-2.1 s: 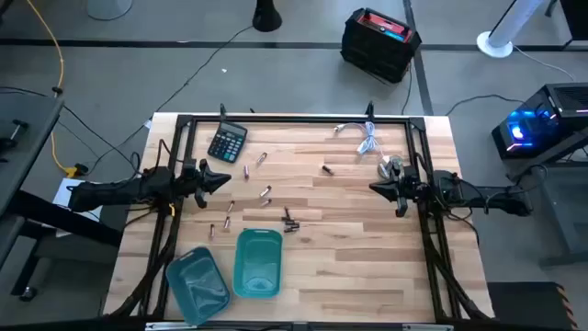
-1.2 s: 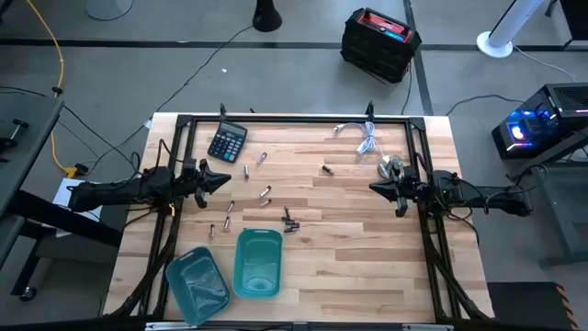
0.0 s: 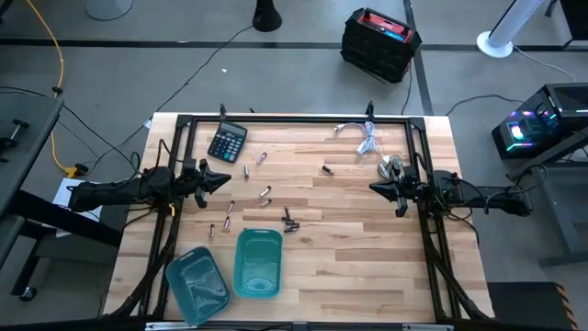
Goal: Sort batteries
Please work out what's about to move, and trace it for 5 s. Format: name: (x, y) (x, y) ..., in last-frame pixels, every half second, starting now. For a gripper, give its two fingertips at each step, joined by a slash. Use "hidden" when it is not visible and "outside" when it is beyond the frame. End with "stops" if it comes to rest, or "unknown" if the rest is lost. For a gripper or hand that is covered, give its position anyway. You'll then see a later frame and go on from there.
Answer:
blue plastic tray: (198, 285) (198, 285) (198, 285) (198, 285) (198, 285) (198, 285) (220, 271) (242, 257) (275, 239) stops
green plastic tray: (257, 263) (257, 263) (257, 263) (257, 263) (257, 263) (257, 263) (277, 255) (297, 247) (326, 229) stops
silver battery: (266, 202) (266, 202) (266, 202) (266, 202) (266, 202) (266, 202) (266, 202) (266, 202) hidden (277, 179) (284, 166)
black battery: (287, 212) (287, 212) (287, 212) (287, 212) (287, 212) (287, 212) (287, 210) (287, 207) (295, 192) (278, 182) (278, 177)
black battery: (288, 220) (288, 220) (288, 220) (288, 220) (288, 220) (288, 220) (288, 216) (288, 212) (291, 198) (302, 179) (308, 170)
black battery: (293, 225) (293, 225) (293, 225) (293, 225) (293, 225) (293, 225) (295, 222) (298, 218) (344, 197) hidden (374, 172)
black battery: (290, 230) (290, 230) (290, 230) (290, 230) (290, 230) (290, 230) hidden hidden (296, 205) (295, 196) (293, 186)
robot's left gripper: (231, 177)/(231, 177) (219, 149)/(219, 149) (273, 188)/(273, 188) (260, 186)/(260, 186) (224, 213)/(224, 213) (194, 270)/(194, 270) (215, 266)/(215, 266) (254, 240)/(254, 240) (282, 221)/(282, 221) (249, 218)/(249, 218) (229, 243)/(229, 243)
robot's right gripper: (369, 187)/(369, 187) (369, 187)/(369, 187) (369, 187)/(369, 187) (393, 162)/(393, 162) (351, 152)/(351, 152) (325, 171)/(325, 171) (326, 172)/(326, 172) (332, 169)/(332, 169) (340, 168)/(340, 168) (335, 214)/(335, 214) (365, 218)/(365, 218)

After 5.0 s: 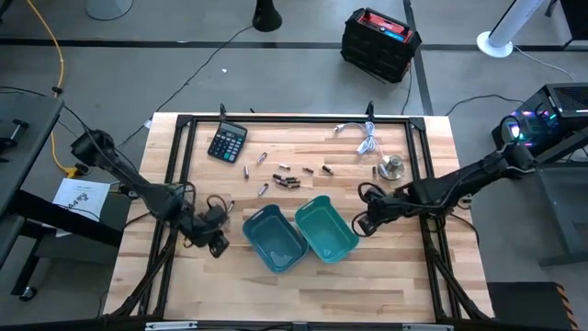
blue plastic tray: (275, 238) (278, 234) (280, 230) (280, 226) stops
silver battery: (231, 206) hidden hidden hidden (231, 206) hidden hidden hidden hidden hidden (292, 232)
silver battery: (284, 166) (288, 158) (292, 150) stops
black battery: (308, 170) (311, 163) (315, 157) stops
robot's left gripper: (229, 243)/(229, 243) (250, 243)/(250, 243) (262, 217)/(262, 217) (250, 211)/(250, 211) (226, 216)/(226, 216) (225, 205)/(232, 211) (230, 203)/(230, 203) (267, 193)/(267, 194) (260, 216)/(263, 223) (222, 211)/(229, 217) (223, 216)/(231, 220)
robot's right gripper: (365, 218)/(365, 218) (352, 222)/(352, 222) (341, 235)/(341, 235) (350, 224)/(350, 224) (351, 208)/(351, 208) (351, 205)/(351, 205) (351, 203)/(351, 203) (351, 202)/(351, 202) (351, 203)/(351, 203) (348, 204)/(348, 204) (345, 203)/(345, 203)

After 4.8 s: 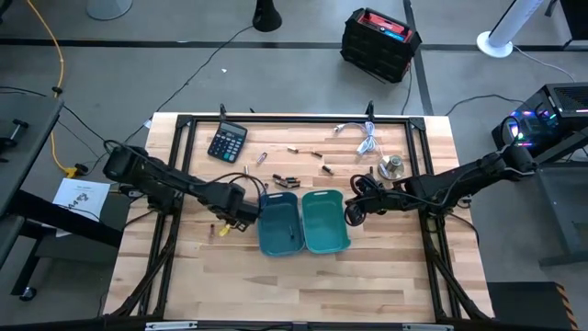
silver battery: (211, 231) (211, 231) (211, 231) (211, 231) (211, 231) hidden hidden hidden hidden (275, 209) (275, 209)
robot's left gripper: (222, 210)/(230, 215) (223, 221)/(231, 225) (233, 220)/(234, 220) (264, 216)/(265, 219) (214, 213)/(222, 220) (207, 231)/(216, 233) (211, 230)/(213, 231) (246, 211)/(247, 211) (269, 196)/(273, 201) (235, 167)/(245, 169) (238, 173)/(248, 174)
robot's right gripper: (345, 203)/(345, 203) (345, 201)/(345, 201) (345, 198)/(345, 198) (344, 196)/(344, 196) (344, 196)/(344, 196) (344, 192)/(344, 192) stops

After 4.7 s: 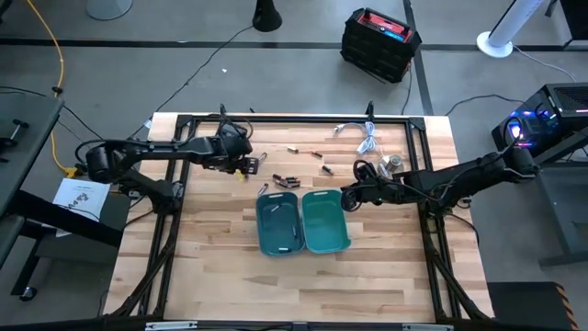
silver battery: (246, 171) hidden hidden (281, 234) (289, 237) stops
silver battery: (262, 158) (262, 158) (262, 158) (262, 158) (262, 158) (262, 159) (268, 172) hidden (287, 222) stops
robot's left gripper: (238, 167)/(248, 168) (237, 176)/(247, 178) (249, 174)/(251, 174) (267, 212)/(269, 219) (256, 156)/(264, 164) (259, 155)/(268, 162) (268, 162)/(269, 164) (283, 206)/(283, 209) (283, 188)/(285, 199) (289, 145)/(292, 155) (289, 145)/(289, 154)
robot's right gripper: (341, 189)/(341, 189) (341, 189)/(341, 189) (341, 191)/(341, 191) (341, 192)/(341, 192) (340, 192)/(340, 192) (340, 192)/(340, 192) (340, 192)/(340, 192) (340, 195)/(340, 195) (325, 184)/(325, 184) (330, 165)/(330, 165) (336, 150)/(336, 150)

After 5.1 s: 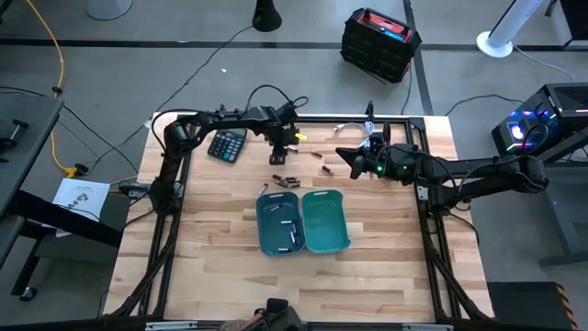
silver battery: (292, 150) hidden hidden hidden hidden (304, 151) (304, 150) (304, 150) hidden hidden hidden
robot's left gripper: (287, 147)/(286, 156) (290, 147)/(290, 155) (296, 137)/(300, 143) (299, 140)/(305, 145) (301, 144)/(306, 148) (308, 145)/(308, 145) (333, 137)/(333, 137) (328, 137)/(328, 137) (338, 154)/(338, 154) (328, 158)/(328, 158) (324, 139)/(324, 139)

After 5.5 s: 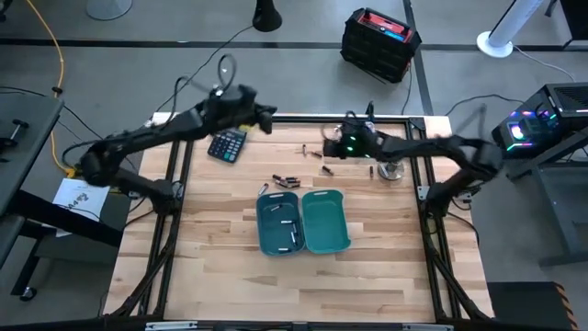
silver battery: (304, 150) hidden hidden hidden hidden (293, 140) (293, 140) hidden hidden hidden (304, 131)
robot's left gripper: (276, 109)/(276, 109) (258, 117)/(258, 117) (260, 122)/(260, 122) (247, 108)/(247, 108) stops
robot's right gripper: (322, 150)/(322, 150) (308, 148)/(308, 148) (303, 149)/(303, 149) (292, 130)/(292, 130) (286, 134)/(286, 134) (296, 129)/(298, 128) (294, 137)/(299, 129) (290, 143)/(295, 136) (289, 147)/(293, 142) (289, 141)/(289, 140) (296, 118)/(296, 118)

